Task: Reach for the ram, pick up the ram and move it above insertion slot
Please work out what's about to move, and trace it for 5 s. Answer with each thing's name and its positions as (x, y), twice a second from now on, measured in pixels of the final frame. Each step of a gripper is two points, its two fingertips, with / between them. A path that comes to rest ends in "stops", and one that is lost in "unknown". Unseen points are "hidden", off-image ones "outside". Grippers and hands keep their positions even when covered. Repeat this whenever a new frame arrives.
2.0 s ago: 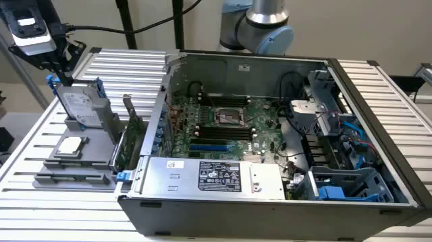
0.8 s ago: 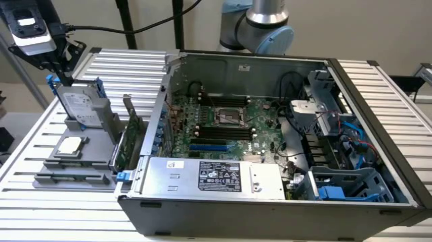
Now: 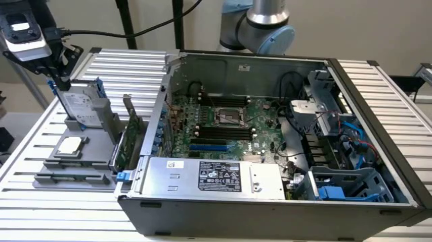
gripper: (68, 89)/(68, 89) (64, 96)/(64, 96) (60, 106)/(60, 106) (56, 116)/(56, 116) (52, 127)/(52, 127) (52, 133)/(51, 133) stops

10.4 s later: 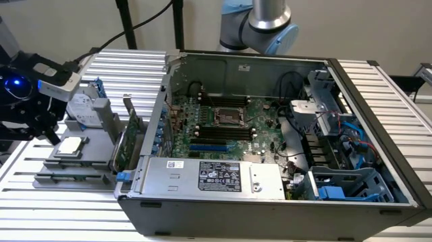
gripper: (57, 143)/(57, 144) (58, 145)/(58, 145) (59, 146)/(59, 146) (60, 147)/(60, 147) (60, 148)/(59, 148) (58, 150)/(58, 150) (57, 152)/(57, 152) (55, 157)/(55, 157) (55, 158)/(55, 158) (56, 157)/(54, 159) (59, 153)/(52, 165)

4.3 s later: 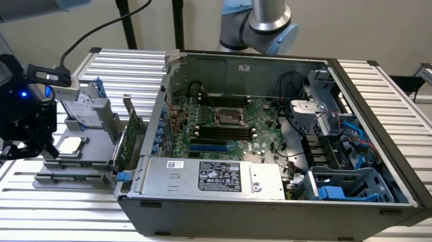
gripper: (55, 158)/(55, 159) (58, 154)/(52, 163) (60, 153)/(52, 167) (62, 155)/(54, 170) (65, 158)/(56, 173) (67, 161)/(59, 176) (69, 164)/(61, 178) (70, 166)/(63, 181) (72, 169)/(65, 183) (73, 171)/(67, 185) (76, 172)/(70, 186)

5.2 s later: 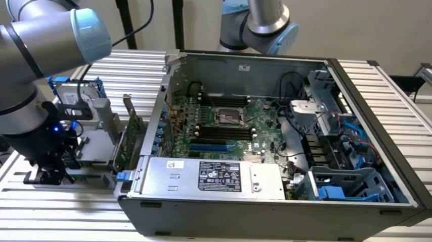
green RAM stick: (73, 177) (73, 177) (73, 177) (73, 177) (73, 177) (73, 177) (72, 177) (71, 175) (68, 172) (65, 168) (62, 165)
gripper: (76, 172)/(70, 186) (77, 174)/(71, 187) (77, 175)/(72, 187) (76, 178)/(73, 184) (75, 180)/(74, 183) (75, 181)/(74, 182) (75, 181)/(74, 182) (75, 181)/(74, 182) (74, 179)/(73, 181) (71, 176)/(71, 177) (67, 170)/(66, 171)

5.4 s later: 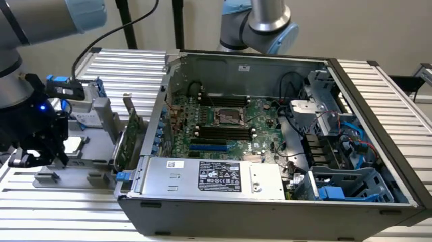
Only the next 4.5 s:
green RAM stick: (60, 163) (59, 155) (59, 148) (59, 140) (67, 132) (74, 123) (81, 115) (92, 108) (106, 105) (121, 104)
gripper: (65, 165)/(64, 166) (64, 158)/(63, 160) (64, 151)/(63, 152) (67, 143)/(66, 145) (76, 134)/(75, 136) (85, 125)/(84, 126) (95, 115)/(95, 116) (108, 107)/(107, 108) (123, 104)/(122, 106) (138, 104)/(137, 105)

